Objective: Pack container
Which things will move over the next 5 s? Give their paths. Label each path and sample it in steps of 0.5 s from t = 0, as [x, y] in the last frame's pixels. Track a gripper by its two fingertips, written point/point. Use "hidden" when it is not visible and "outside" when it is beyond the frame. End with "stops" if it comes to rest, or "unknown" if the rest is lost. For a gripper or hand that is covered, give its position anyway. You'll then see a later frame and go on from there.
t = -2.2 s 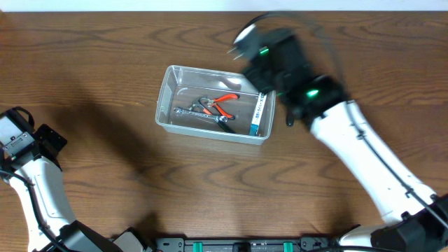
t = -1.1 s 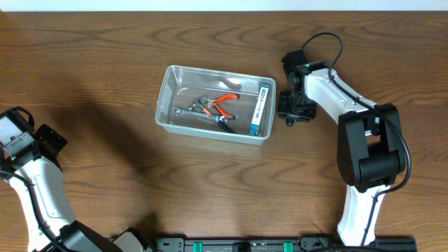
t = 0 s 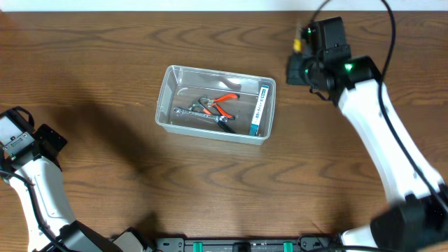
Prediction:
black and yellow screwdriver: [297, 54] hidden hidden [204, 102] stops
robot's right gripper: [289, 66]/[293, 66] [218, 96]/[219, 92] [218, 91]/[220, 76] [223, 81]/[253, 51] [290, 69]/[345, 42] [304, 138]/[348, 105] [325, 133]/[375, 106] [353, 174]/[406, 160] [317, 174]/[356, 161] [305, 181]/[338, 169] [305, 181]/[338, 169]

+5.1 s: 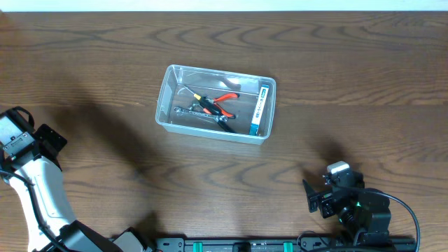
robot's left gripper: [17, 161]/[47, 134] [17, 161]/[47, 134] outside/[28, 123] outside/[34, 108] [57, 117]/[103, 104] [102, 106]/[147, 112] [129, 133]/[166, 138] [131, 138]/[167, 142] stops

